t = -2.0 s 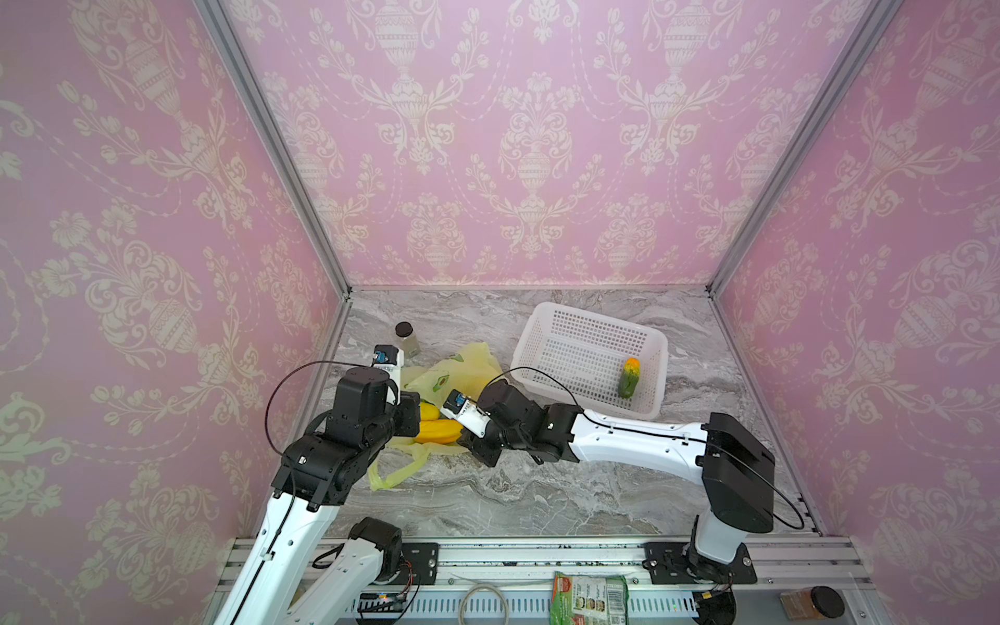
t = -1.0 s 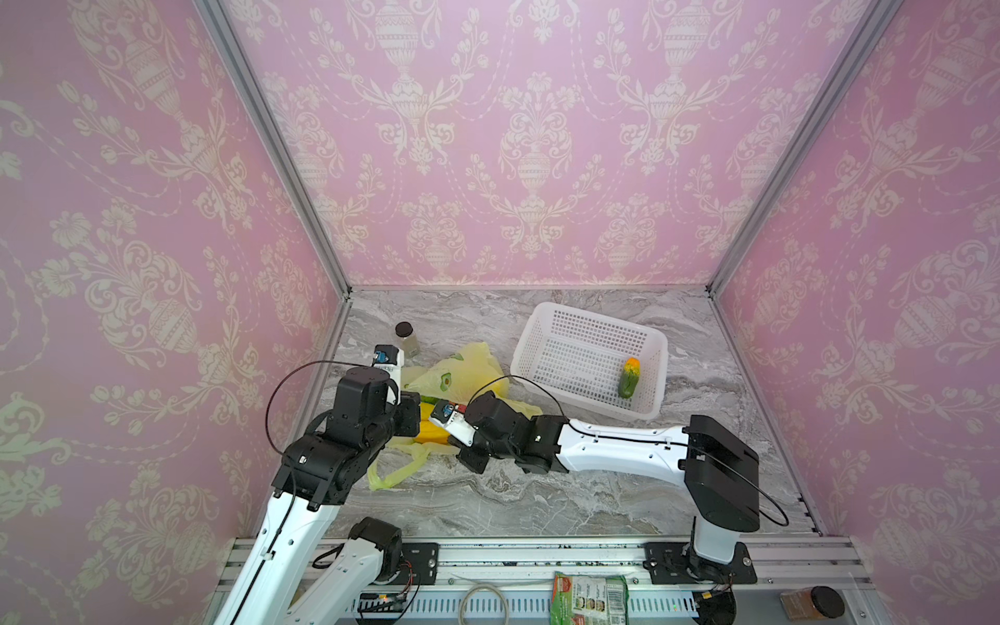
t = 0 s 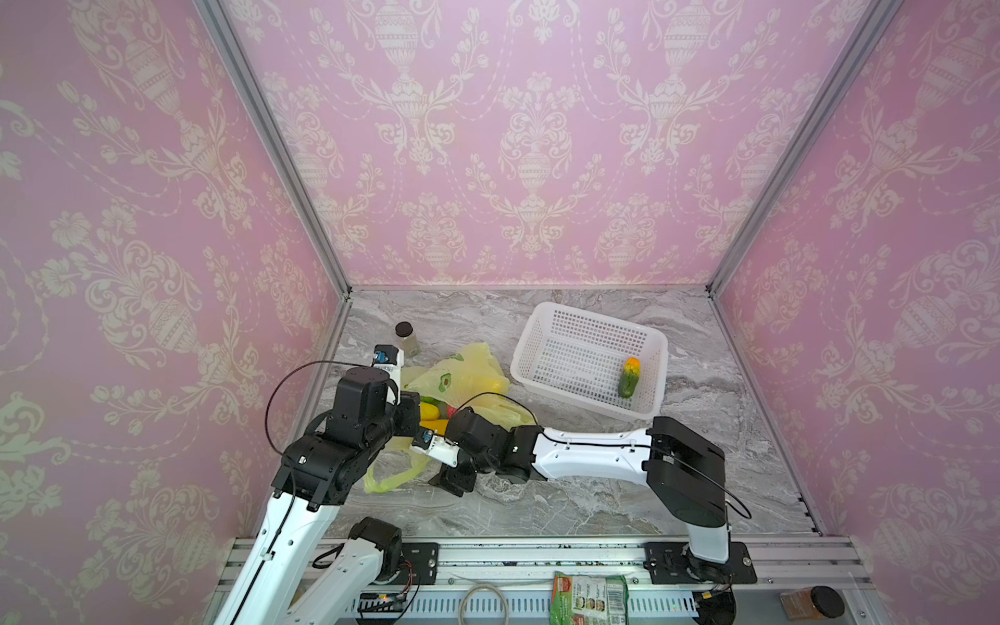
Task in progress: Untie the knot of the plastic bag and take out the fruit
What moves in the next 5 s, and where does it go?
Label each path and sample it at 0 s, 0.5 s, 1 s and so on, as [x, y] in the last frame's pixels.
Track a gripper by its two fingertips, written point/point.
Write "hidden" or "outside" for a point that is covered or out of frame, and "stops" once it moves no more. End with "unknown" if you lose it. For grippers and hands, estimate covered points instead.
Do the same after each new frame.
long orange-yellow fruit: [436, 428] [436, 428] [436, 428] [432, 431] [430, 434] [426, 437] [422, 438] [419, 439] [432, 439] [479, 422] [584, 370]
robot's right gripper: [430, 483]/[440, 451] [430, 482]/[432, 474] [422, 495]/[428, 474] [411, 508]/[414, 495] [428, 495]/[435, 469] [431, 464]/[440, 444] [428, 451]/[444, 421] [420, 451]/[435, 421] [438, 450]/[446, 435] [483, 439]/[491, 423] [590, 375]/[603, 373]

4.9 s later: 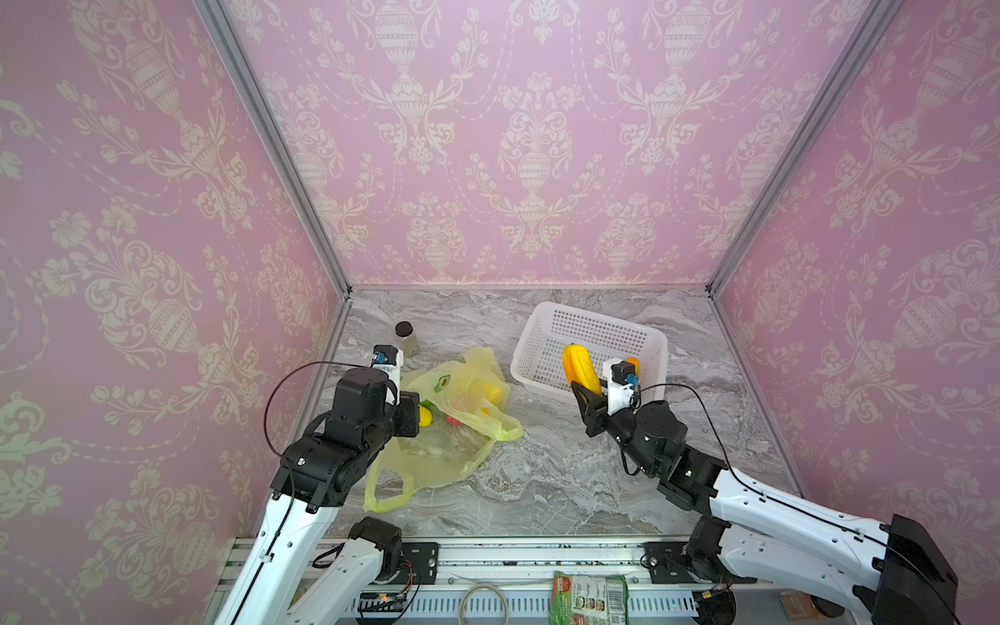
robot's right gripper: [573, 383]/[586, 378] [590, 379]/[603, 382] [587, 383]/[601, 387] [595, 382]/[615, 388] [565, 387]/[590, 379] [479, 465]/[497, 431] [450, 458]/[481, 419] [447, 476]/[468, 439] [415, 491]/[424, 469] [429, 470]/[436, 455] [428, 440]/[447, 417]

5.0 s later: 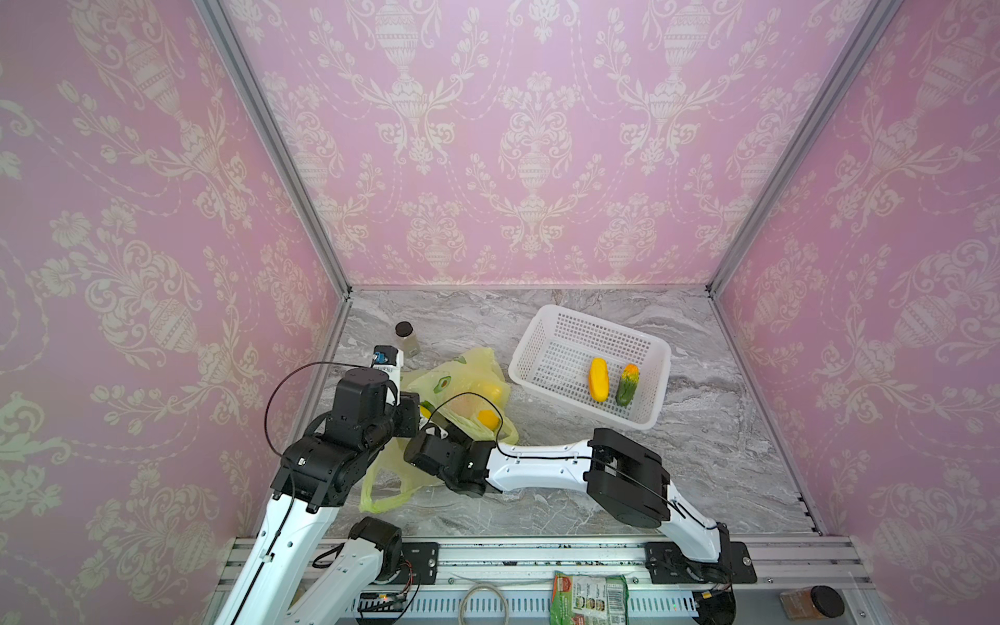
round red fruit: [453, 416] hidden hidden hidden [456, 444] [543, 401] hidden hidden [558, 367] stops
robot's right gripper: [428, 438]/[449, 415] [443, 419]/[470, 396] [443, 409]/[461, 395] [454, 433]/[470, 416] [445, 450]/[460, 428] [533, 399]/[554, 384] [587, 358]/[609, 358] [555, 334]/[575, 335] [551, 345]/[574, 345] [559, 342]/[590, 341] [500, 397]/[522, 377]

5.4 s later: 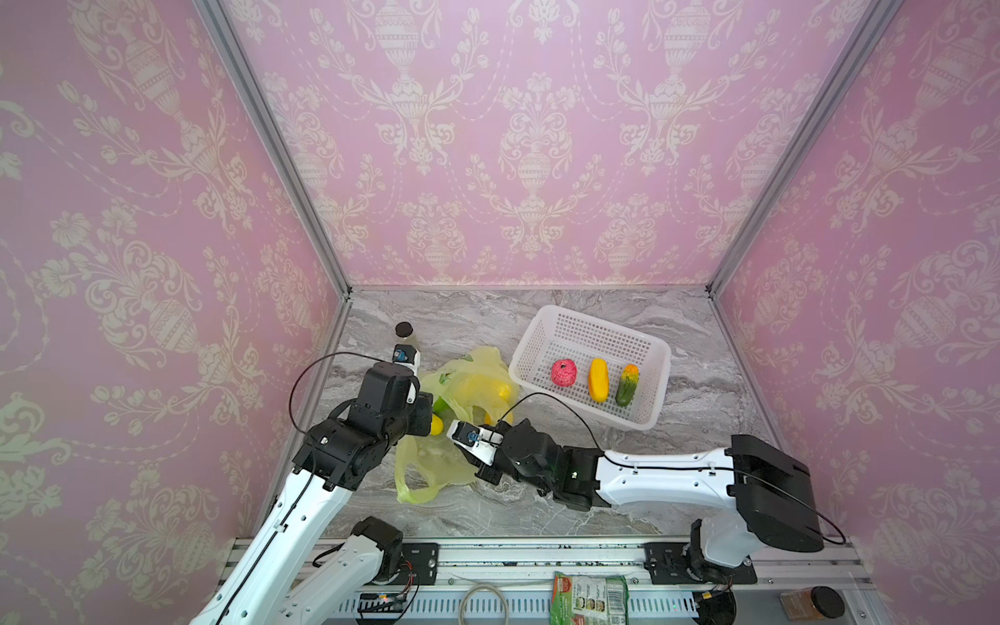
round green fruit: [442, 408] [441, 407] [441, 406] [440, 406] [439, 406] [439, 405] hidden hidden [448, 406] [442, 437] [506, 410]
robot's right gripper: [456, 444]/[462, 430] [449, 459]/[458, 434] [439, 474]/[442, 462] [433, 446]/[438, 434] [424, 436]/[438, 416] [429, 417]/[457, 395] [418, 401]/[449, 384] [418, 400]/[439, 389] [437, 410]/[458, 398] [431, 441]/[449, 420] [470, 440]/[489, 415]

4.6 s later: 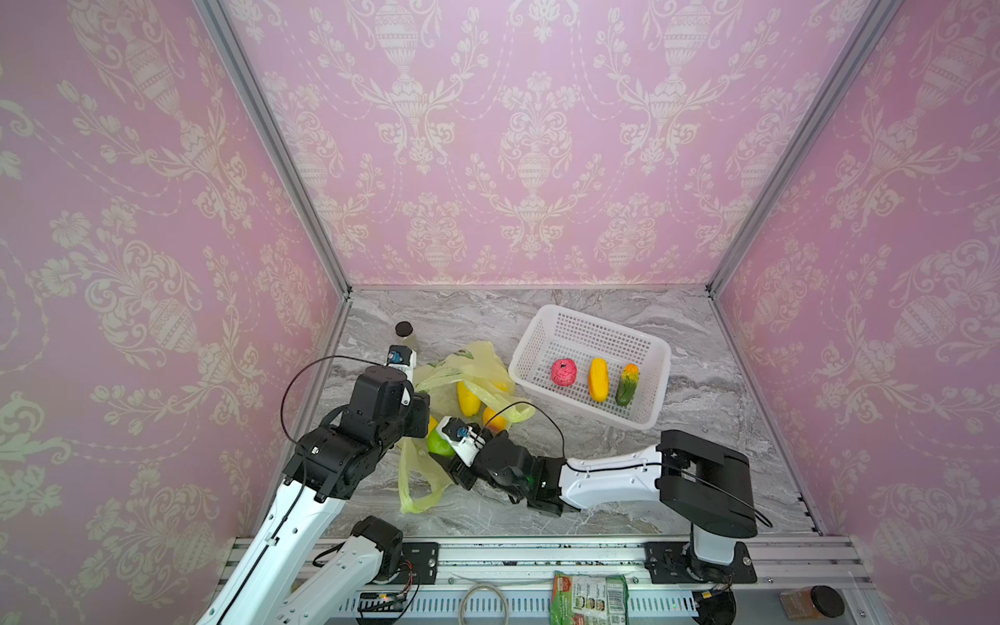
round green fruit: [441, 442] [516, 405] [591, 368] hidden hidden [589, 357] [587, 358] [586, 360] [585, 363] [596, 379] [617, 400]
robot's right gripper: [432, 451]/[449, 428] [481, 434]/[500, 409] [587, 353]/[612, 353] [592, 358]/[613, 364] [584, 351]/[604, 358] [572, 356]/[600, 364] [562, 369]/[597, 365] [580, 349]/[612, 350] [572, 336]/[600, 341] [589, 355]/[609, 360] [588, 355]/[619, 359]

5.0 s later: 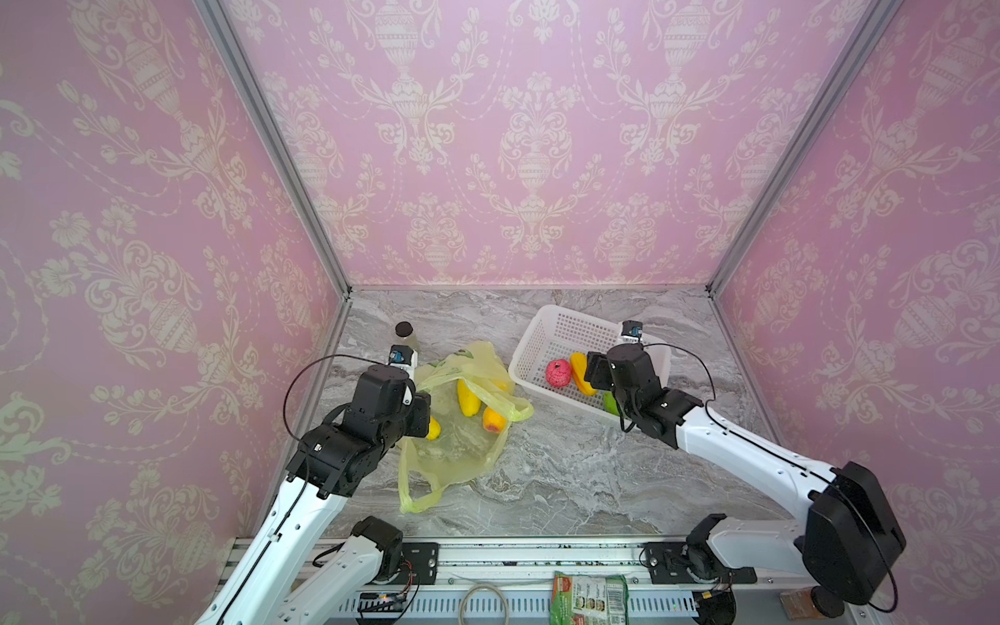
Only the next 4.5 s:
long yellow fruit: [425, 425] [425, 425] [425, 425] [426, 423] [426, 421] hidden hidden [439, 417] [463, 415] [546, 379]
robot's right gripper: [588, 355]/[619, 359] [531, 420]/[549, 400] [465, 463]/[470, 448] [438, 448]/[442, 440] [432, 439]/[446, 418] [413, 423]/[433, 400] [408, 424]/[424, 407] [430, 431]/[439, 420] [458, 426]/[465, 414] [534, 389]/[545, 381]

